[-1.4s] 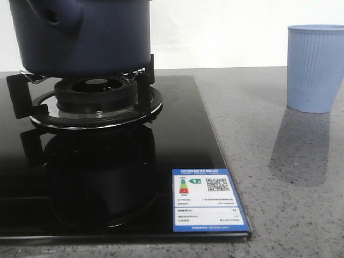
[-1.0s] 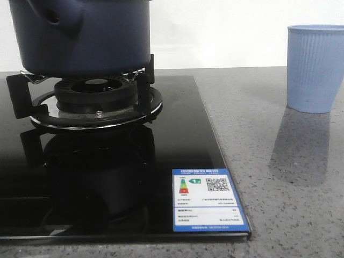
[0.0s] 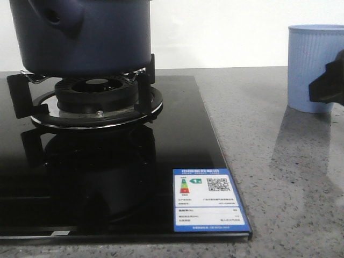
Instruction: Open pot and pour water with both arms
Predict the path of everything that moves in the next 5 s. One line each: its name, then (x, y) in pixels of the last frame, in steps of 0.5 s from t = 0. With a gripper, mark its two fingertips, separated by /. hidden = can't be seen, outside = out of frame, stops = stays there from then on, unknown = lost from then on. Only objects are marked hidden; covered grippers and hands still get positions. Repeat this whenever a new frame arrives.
light blue ribbed cup: (315, 69) (314, 68) (315, 67) (317, 66) (317, 57) (288, 39) (242, 18) (206, 1) hidden hidden hidden
right black gripper: (311, 92)/(343, 86) (293, 86)/(334, 81) (284, 85)/(328, 79) (283, 82)/(326, 78) (283, 74)/(325, 70) outside outside outside outside outside outside

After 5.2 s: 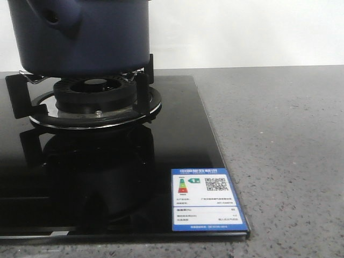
light blue ribbed cup: hidden hidden hidden hidden hidden hidden hidden (332, 43) (330, 54) (328, 65) (327, 69)
right black gripper: outside outside outside outside outside outside outside (308, 66)/(342, 61) (305, 73)/(340, 68) (302, 81)/(339, 76) (306, 89)/(342, 83)

